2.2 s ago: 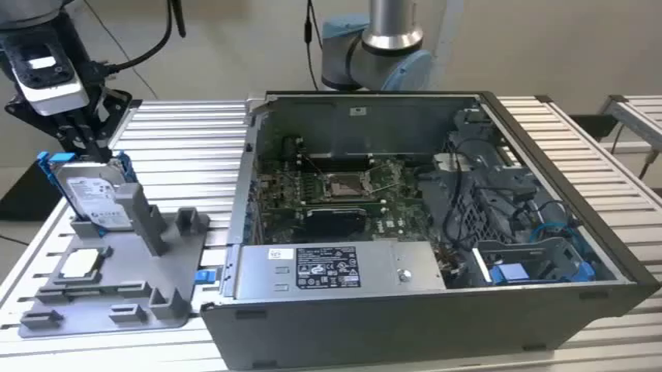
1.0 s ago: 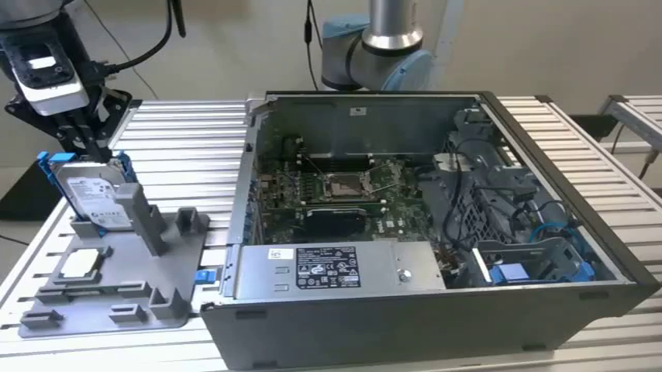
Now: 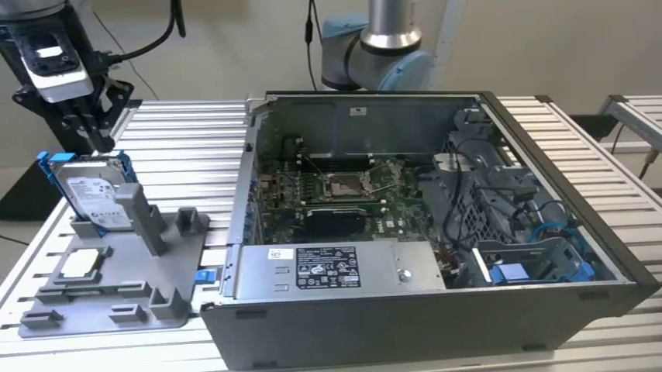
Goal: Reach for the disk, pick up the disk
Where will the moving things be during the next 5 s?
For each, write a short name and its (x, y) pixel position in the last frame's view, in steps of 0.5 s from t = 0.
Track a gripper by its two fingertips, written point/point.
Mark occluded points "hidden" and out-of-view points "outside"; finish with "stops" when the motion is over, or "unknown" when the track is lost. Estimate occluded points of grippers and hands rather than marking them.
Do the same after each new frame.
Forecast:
gripper: (109, 150)/(109, 150) (99, 148)/(99, 148) (90, 147)/(90, 147) (79, 148)/(79, 148) (63, 148)/(63, 148) (54, 149)/(54, 149) (54, 149)/(54, 149) (55, 149)/(55, 149) (62, 149)/(62, 149) stops

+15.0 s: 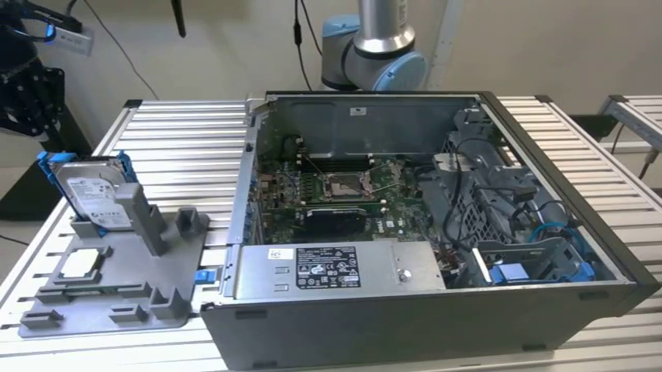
gripper: (60, 152)/(60, 152) (61, 153)/(61, 153) (72, 127)/(37, 166) (72, 127)/(37, 166) (72, 127)/(37, 166) (74, 128)/(40, 167) (75, 130)/(42, 168) (79, 135)/(46, 173) (82, 139)/(50, 178) (84, 141)/(54, 180) (85, 142)/(56, 181)

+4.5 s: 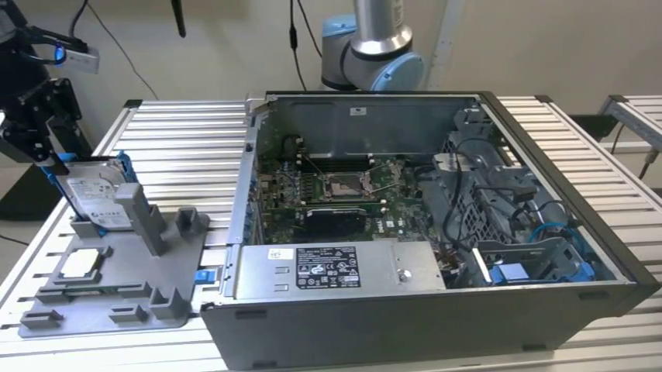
gripper: (84, 141)/(54, 180) (85, 142)/(56, 181) (86, 143)/(58, 183) (87, 147)/(62, 187) (90, 151)/(65, 191) (92, 154)/(68, 194) (95, 158)/(71, 198) (97, 161)/(74, 201) (99, 164)/(77, 204) (94, 183)/(89, 193) (93, 189)/(93, 189)

